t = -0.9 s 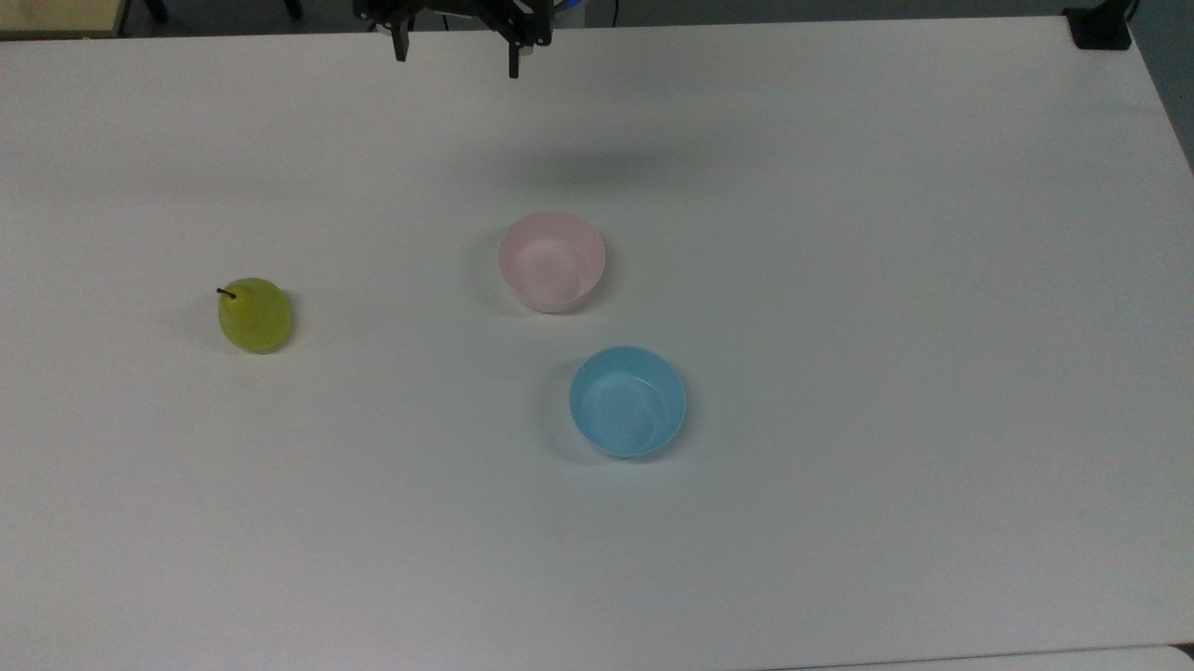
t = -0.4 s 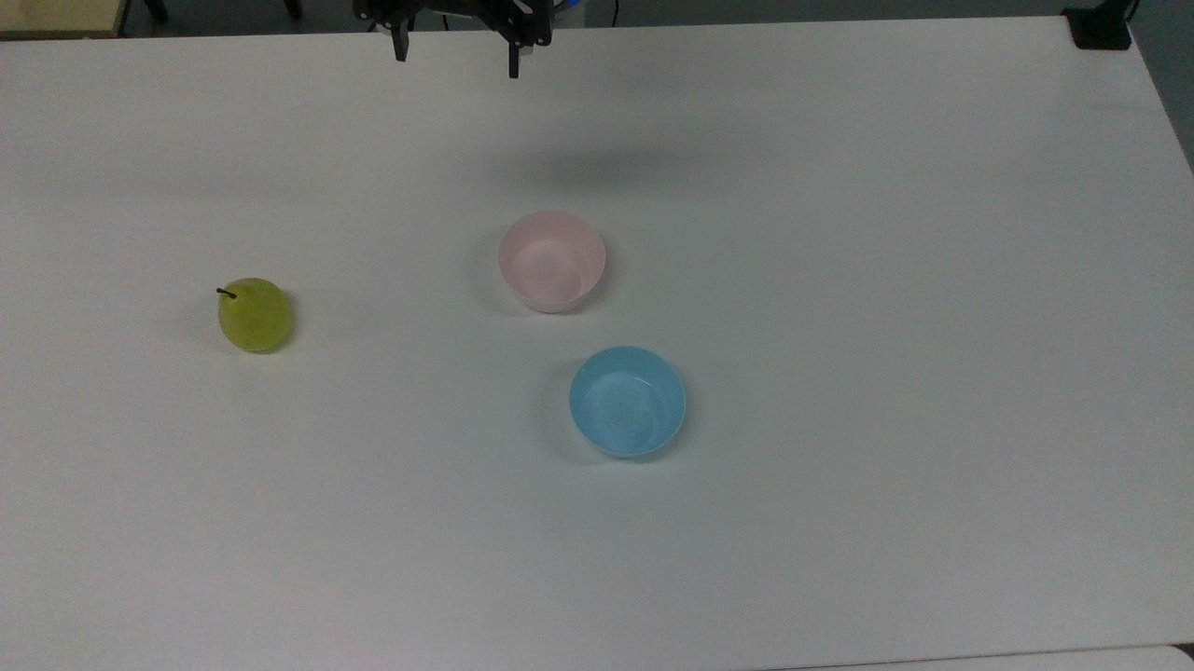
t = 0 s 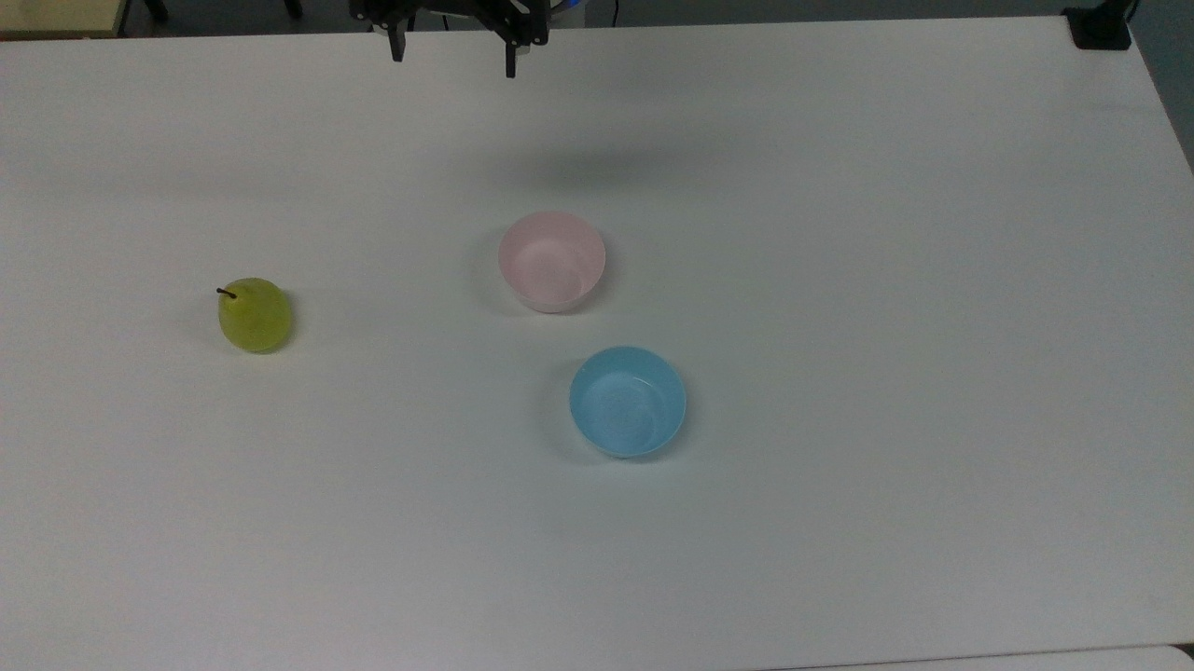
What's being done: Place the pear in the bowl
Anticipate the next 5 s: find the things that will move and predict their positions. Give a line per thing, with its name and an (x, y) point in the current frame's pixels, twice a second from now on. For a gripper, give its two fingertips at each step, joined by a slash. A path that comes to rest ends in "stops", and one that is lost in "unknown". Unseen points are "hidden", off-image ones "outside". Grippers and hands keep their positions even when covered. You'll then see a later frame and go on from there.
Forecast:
green pear: (256, 315) (256, 315) (256, 315) (256, 315) (256, 315) (249, 310) (336, 259) (494, 230) (545, 248) (556, 260) (554, 256)
gripper: (409, 60)/(513, 79) (299, 86)/(404, 94) (205, 196)/(303, 200) (207, 275)/(297, 279) (211, 309)/(287, 313) (215, 311)/(272, 314) (294, 260)/(354, 259) (471, 235)/(529, 233) (532, 256)/(586, 254) (535, 271)/(590, 269) (515, 255)/(602, 253)

